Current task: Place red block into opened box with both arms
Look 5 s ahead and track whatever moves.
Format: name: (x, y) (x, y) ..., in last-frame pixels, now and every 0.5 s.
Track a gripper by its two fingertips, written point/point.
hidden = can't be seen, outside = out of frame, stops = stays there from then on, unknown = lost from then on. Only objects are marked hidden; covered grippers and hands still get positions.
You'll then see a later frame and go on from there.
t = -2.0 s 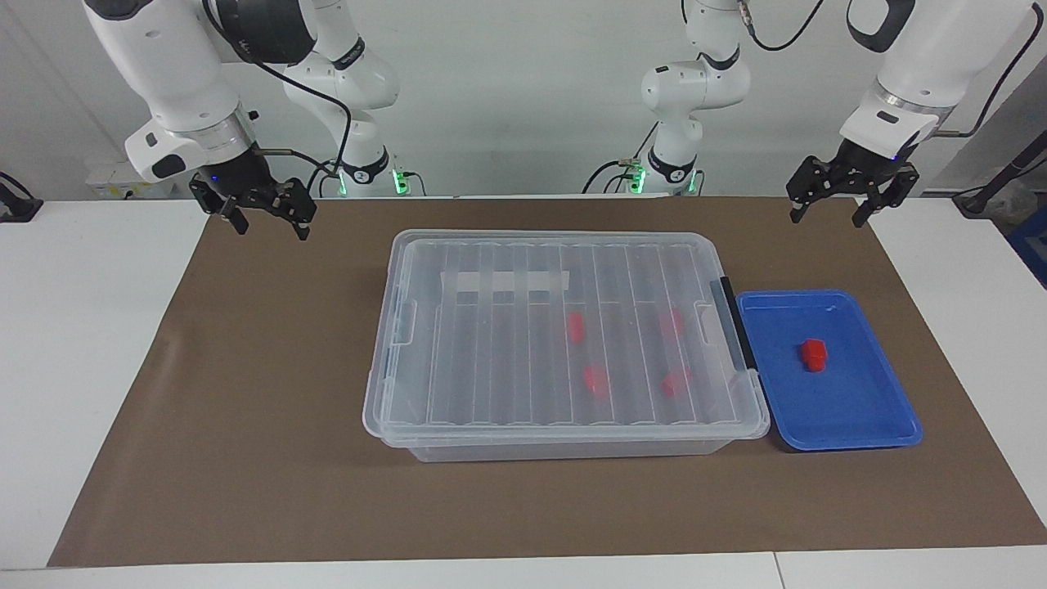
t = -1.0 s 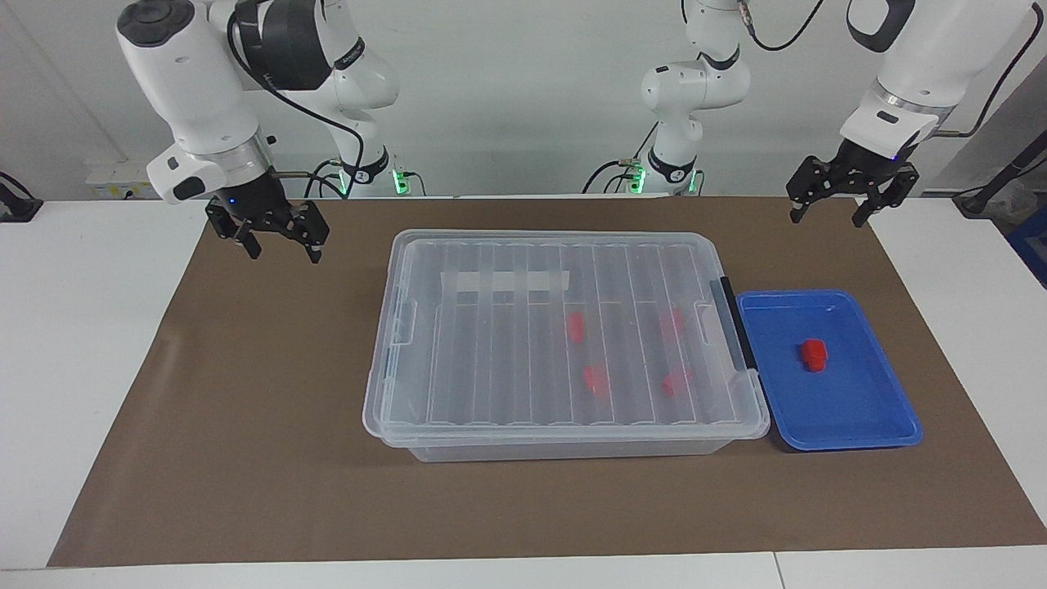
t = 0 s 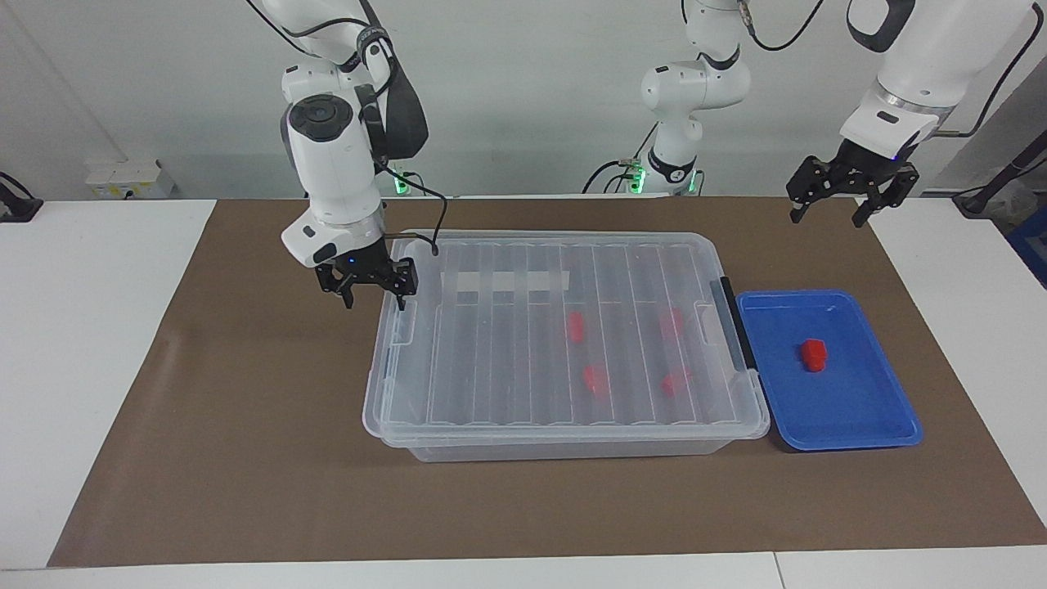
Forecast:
clear plastic lid: (560, 327) (552, 327) (532, 327) (500, 327) (461, 327) (435, 327) (429, 327) (424, 327) stops
red block: (813, 353) (813, 353) (813, 353) (813, 353) (813, 353) (813, 353) (813, 353) (813, 353) (816, 353) (821, 338) (783, 283)
robot's left gripper: (799, 218)/(857, 221) (800, 218)/(858, 221) (799, 218)/(857, 221) (831, 225)/(885, 224) (825, 280)/(875, 276) (799, 333)/(846, 333) (801, 347)/(846, 347) (803, 353)/(837, 353) (809, 352)/(824, 352) (814, 304)/(831, 302) (749, 273)/(764, 268)
robot's right gripper: (352, 304)/(400, 306) (352, 302)/(399, 304) (334, 298)/(380, 301) (292, 303)/(340, 301) (252, 306)/(301, 301) (228, 305)/(277, 299) (223, 305)/(273, 299) (215, 303)/(266, 298) (213, 301)/(266, 295) (242, 279)/(296, 280) (254, 250)/(309, 258)

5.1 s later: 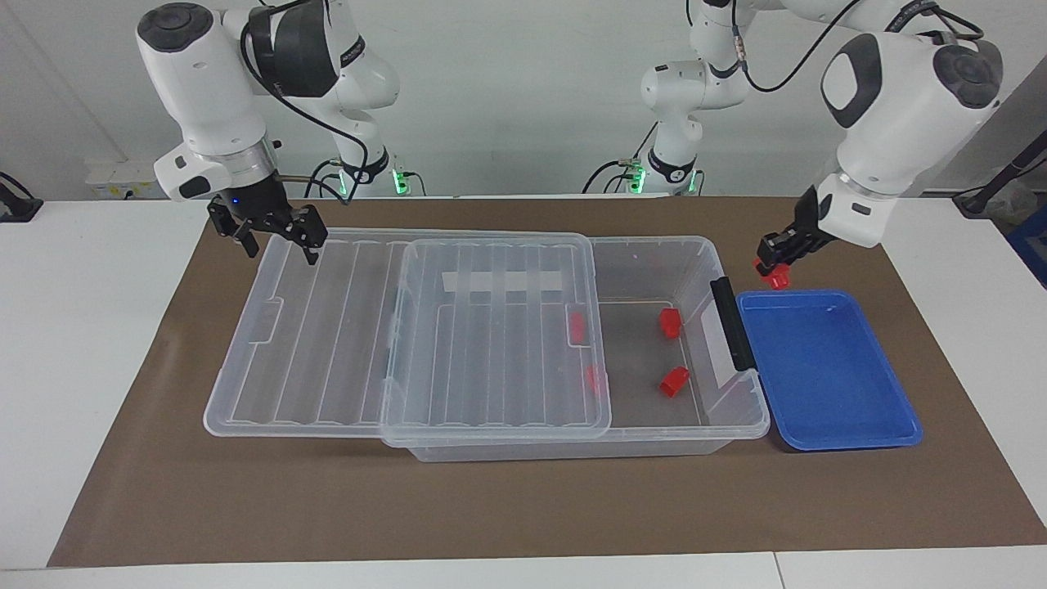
red block: (775, 273) (676, 320) (652, 341) (636, 356) stops
robot's left gripper: (728, 278)/(743, 272) (664, 325)/(679, 320) (624, 349)/(640, 345) (624, 360)/(639, 356) (624, 360)/(639, 356) (620, 361)/(648, 354) (629, 352)/(670, 339) (679, 314)/(726, 297) (809, 279)/(865, 274) (825, 266)/(883, 265) (832, 231)/(891, 229)
robot's right gripper: (250, 247)/(306, 254) (240, 231)/(297, 240) (243, 231)/(299, 241) (246, 235)/(301, 243) (240, 235)/(295, 244) (228, 241)/(284, 247) (209, 254)/(264, 262) (216, 285)/(240, 290) (217, 302)/(218, 302) (225, 306)/(225, 306) (248, 308)/(248, 308)

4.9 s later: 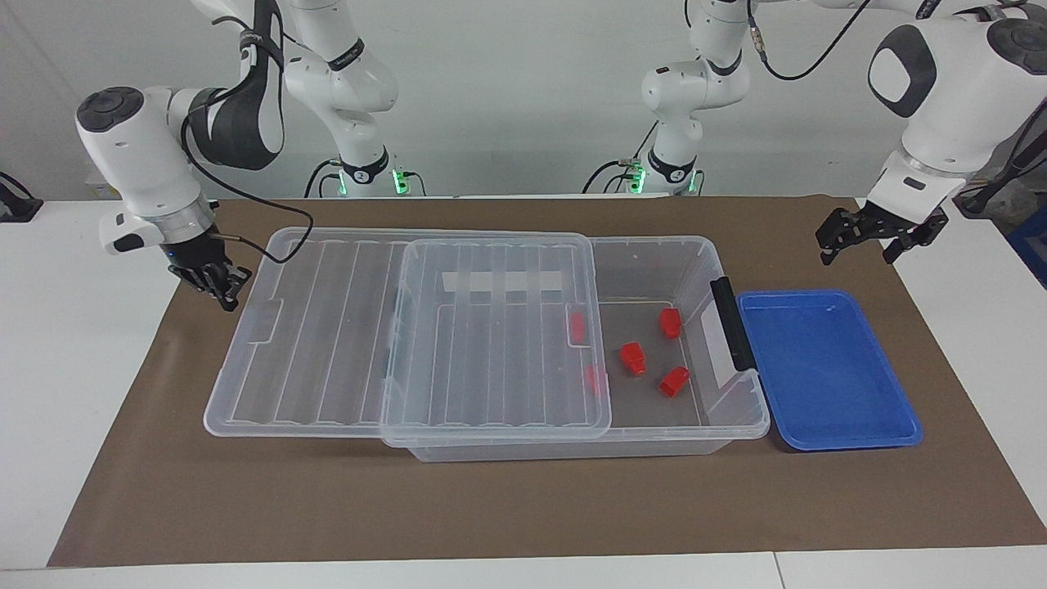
clear plastic lid: (419, 327) (463, 327) (513, 327) (549, 327) (560, 327) stops
robot's left gripper: (833, 236)/(892, 234) (799, 228)/(858, 229) (801, 221)/(860, 221) (804, 220)/(862, 221) (808, 218)/(865, 220) stops
robot's right gripper: (244, 308)/(244, 308) (287, 309)/(287, 309) (335, 305)/(336, 305) (373, 297)/(373, 297) (378, 295)/(378, 295) (326, 283)/(328, 283) (263, 265)/(306, 270) (239, 235)/(294, 242) (237, 230)/(294, 237) stops

